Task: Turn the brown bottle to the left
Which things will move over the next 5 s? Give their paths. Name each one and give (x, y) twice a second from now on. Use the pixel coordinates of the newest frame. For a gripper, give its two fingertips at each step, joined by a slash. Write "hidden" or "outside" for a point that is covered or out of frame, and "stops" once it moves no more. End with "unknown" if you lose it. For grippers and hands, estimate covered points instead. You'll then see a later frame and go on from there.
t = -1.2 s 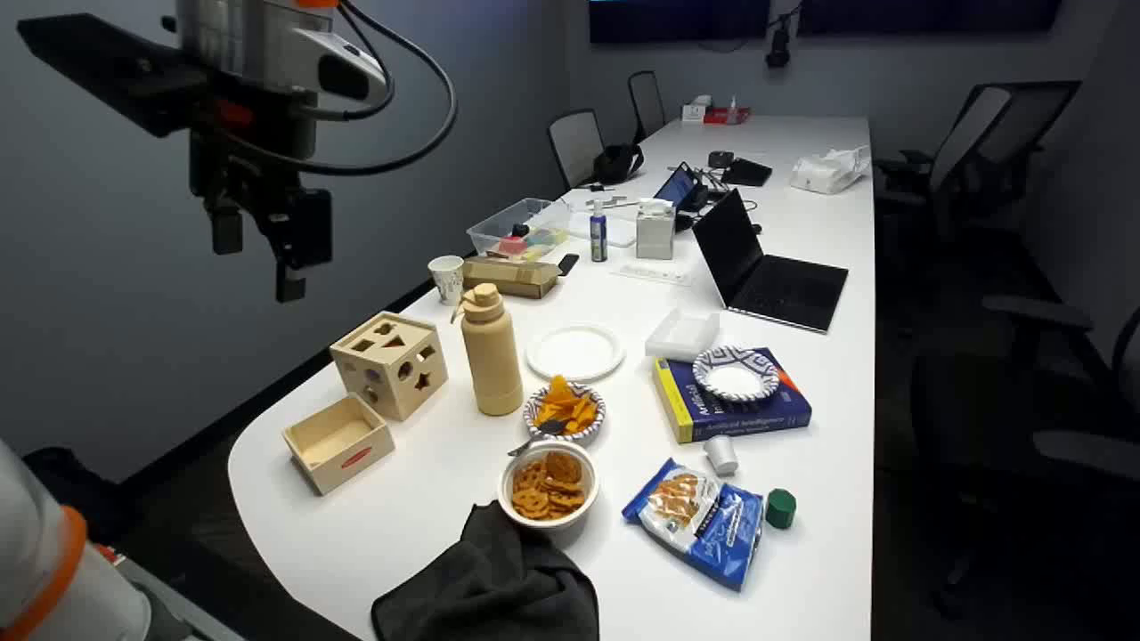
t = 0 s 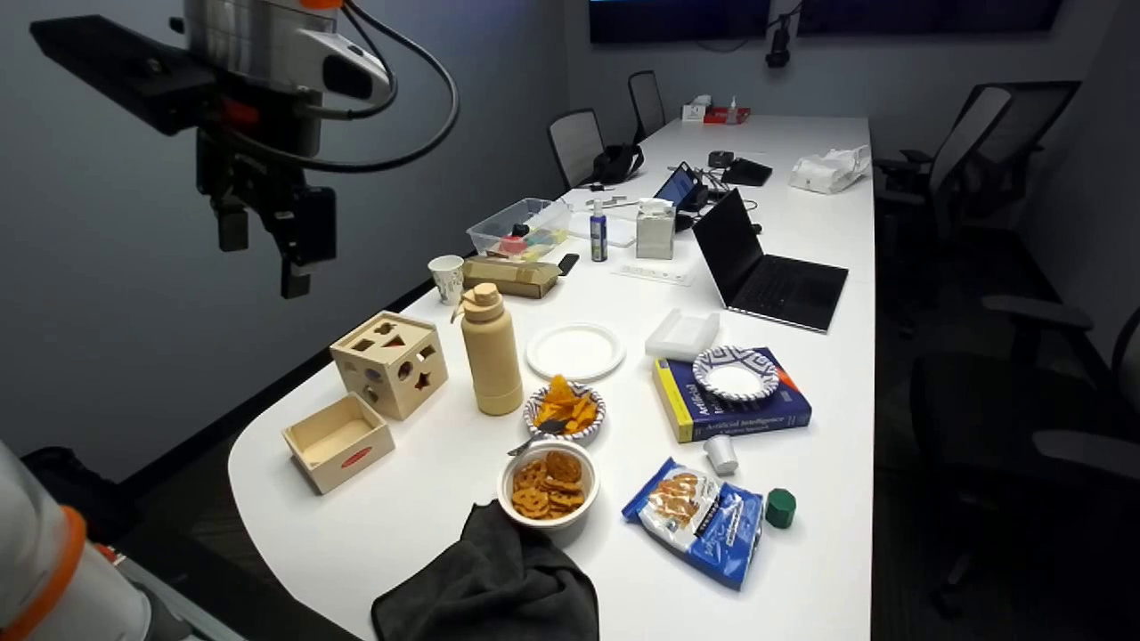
gripper: (297, 296)/(240, 255) (351, 238)/(317, 209) (409, 241)/(397, 216) (444, 277)/(447, 250) (465, 297)/(469, 268) (470, 305)/(474, 276) (474, 301)/(477, 278) (479, 296)/(480, 287) (469, 294)/(470, 288) (465, 285)/(465, 263) (479, 297)/(480, 271)

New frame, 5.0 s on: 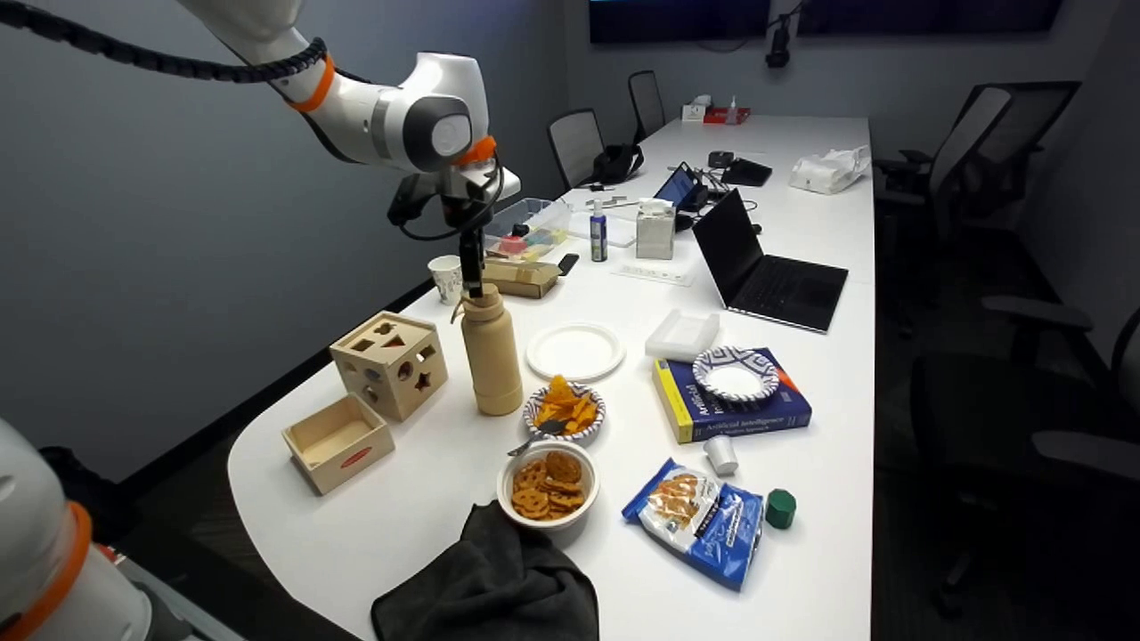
gripper: (479, 297)/(480, 271) (483, 299)/(484, 285) (481, 300)/(480, 288) (479, 301)/(473, 290) (479, 300)/(467, 291) stops

